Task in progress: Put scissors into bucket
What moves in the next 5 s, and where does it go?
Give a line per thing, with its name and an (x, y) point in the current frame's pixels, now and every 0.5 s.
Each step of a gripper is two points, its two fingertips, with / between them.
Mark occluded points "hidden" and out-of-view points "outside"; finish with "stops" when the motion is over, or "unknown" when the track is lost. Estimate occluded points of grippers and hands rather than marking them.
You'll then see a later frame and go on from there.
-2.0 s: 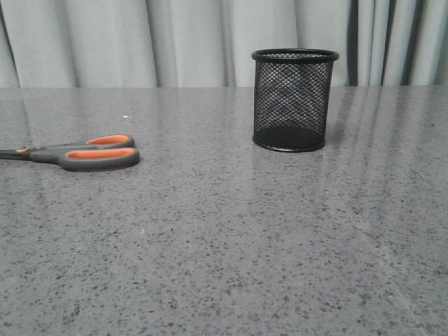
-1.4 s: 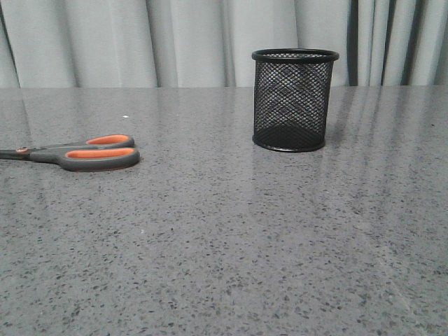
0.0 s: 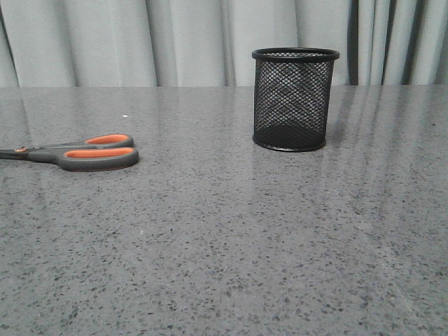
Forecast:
robot's left gripper: outside outside outside outside outside outside (25, 62)/(14, 76) (28, 109)/(10, 124) (33, 142)/(13, 157) (38, 149)/(19, 164) (41, 147)/(23, 163)

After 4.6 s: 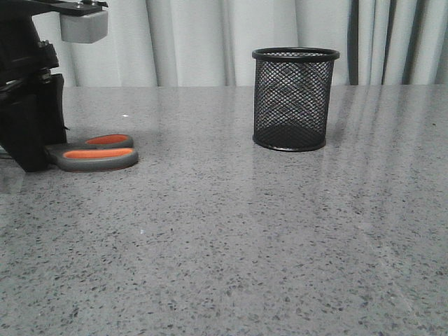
robot's left gripper: (38, 148)/(20, 164) (42, 148)/(24, 163) (37, 153)/(26, 162) (15, 111)/(7, 118) outside outside stops

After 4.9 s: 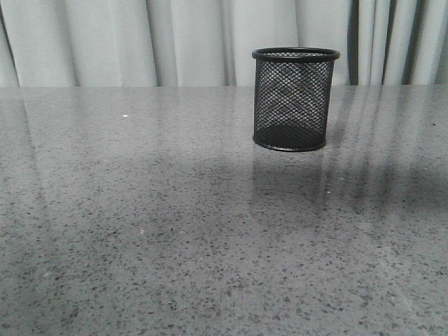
grey and orange scissors: hidden hidden hidden (332, 27) (323, 47) (324, 52) stops

